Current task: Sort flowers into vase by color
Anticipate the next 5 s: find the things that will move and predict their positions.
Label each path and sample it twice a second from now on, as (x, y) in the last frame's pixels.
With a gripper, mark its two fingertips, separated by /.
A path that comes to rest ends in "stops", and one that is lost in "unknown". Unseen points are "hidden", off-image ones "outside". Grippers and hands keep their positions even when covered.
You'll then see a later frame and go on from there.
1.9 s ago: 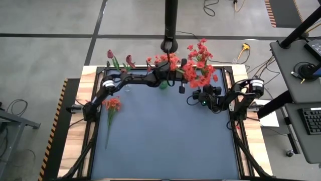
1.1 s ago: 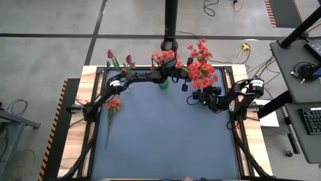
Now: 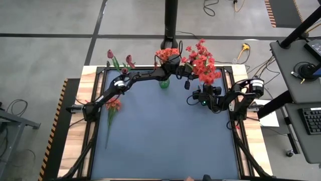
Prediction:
red flower bunch: (204, 72) (204, 72) (205, 72) (206, 73) (207, 74) stops

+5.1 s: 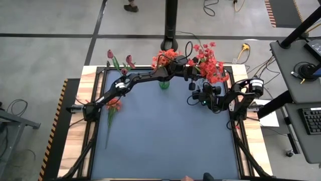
robot's left gripper: (208, 76)/(208, 76) (207, 76)/(207, 76) (207, 77)/(207, 77) (206, 78)/(206, 78) (206, 78)/(206, 78) (206, 77)/(206, 79) (206, 76)/(206, 81) (205, 76)/(204, 84) (203, 76)/(202, 85) (199, 77)/(198, 87) (192, 80)/(192, 89)

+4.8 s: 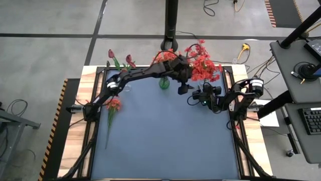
robot's left gripper: (194, 79)/(194, 88) (187, 80)/(187, 89) (179, 80)/(178, 89) (178, 78)/(176, 89) (176, 77)/(174, 89) (176, 77)/(174, 89) (176, 77)/(175, 89) (176, 81)/(175, 93) (171, 85)/(171, 98) (154, 103)/(154, 114) (127, 102)/(131, 112)
robot's right gripper: (198, 85)/(206, 84) (198, 85)/(206, 84) (199, 85)/(206, 84) (199, 85)/(206, 83) (198, 85)/(206, 84) (198, 86)/(207, 84) (198, 89)/(207, 87) (198, 91)/(207, 88) (202, 93)/(211, 90) (201, 106)/(210, 102) (196, 116)/(202, 109)

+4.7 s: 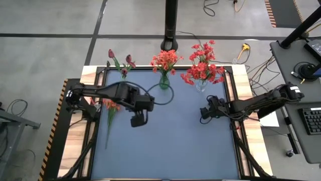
orange flower bunch: (111, 114) (111, 114) (111, 114) (111, 114) (111, 114) (112, 114) (131, 120) (149, 125) (162, 127) (175, 122) (187, 119)
robot's left gripper: (141, 105)/(142, 116) (117, 104)/(123, 113) (111, 114)/(120, 118) (107, 119)/(114, 121) (106, 120)/(113, 123) (109, 123)/(111, 123) (109, 124)/(109, 124) (132, 126)/(132, 126) (162, 130)/(162, 130) (175, 121)/(175, 121) (185, 118)/(185, 118)
robot's right gripper: (200, 110)/(208, 105) (195, 118)/(200, 111) (195, 119)/(200, 112) (195, 120)/(200, 112) (195, 121)/(200, 113) (195, 121)/(200, 113) (195, 121)/(200, 113) (195, 122)/(199, 113) (188, 125)/(189, 115) (187, 122)/(188, 110) (183, 124)/(184, 111)

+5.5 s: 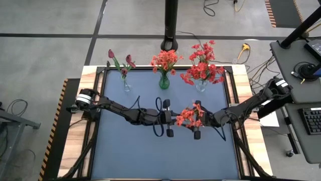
orange flower bunch: (188, 119) (188, 117) (190, 111) (186, 100) (184, 96) (182, 90) (181, 85) (181, 84) (175, 82) (170, 78) (166, 75)
robot's left gripper: (185, 116)/(185, 116) (185, 116)/(185, 117) (174, 110)/(175, 119) (158, 91)/(161, 99) (160, 87)/(164, 95) (156, 81)/(162, 90) (158, 77)/(165, 85) (161, 76)/(167, 83) stops
robot's right gripper: (180, 123)/(180, 113) (180, 118)/(180, 115) (180, 112)/(181, 111) (177, 94)/(178, 93) (176, 95)/(177, 94) (176, 90)/(176, 89) (175, 84)/(176, 83) (175, 83)/(175, 83) (171, 81)/(171, 80) (166, 77)/(166, 76) (161, 74)/(162, 73)

